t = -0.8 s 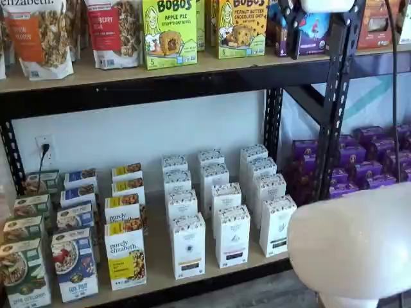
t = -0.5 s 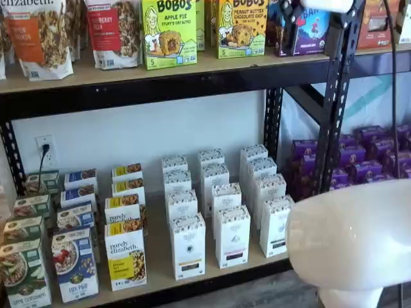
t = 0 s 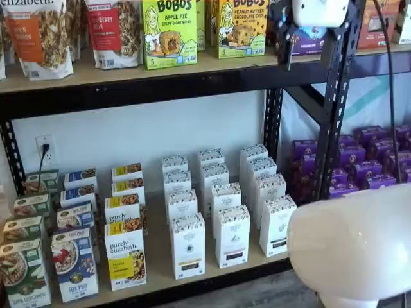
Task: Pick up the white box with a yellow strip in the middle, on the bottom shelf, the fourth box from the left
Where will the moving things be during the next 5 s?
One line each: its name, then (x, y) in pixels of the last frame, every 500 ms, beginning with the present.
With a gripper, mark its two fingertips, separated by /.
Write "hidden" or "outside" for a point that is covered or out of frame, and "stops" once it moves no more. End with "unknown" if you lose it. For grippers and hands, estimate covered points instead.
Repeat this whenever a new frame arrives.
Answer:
gripper: (285, 65)/(324, 65) (267, 91)/(303, 89) (254, 117)/(289, 113) (244, 146)/(277, 141) (238, 161)/(270, 154) (231, 174)/(262, 167) (229, 189)/(258, 181) (218, 203)/(247, 195) (210, 208)/(237, 202) (202, 210)/(228, 205) (197, 216)/(222, 211)

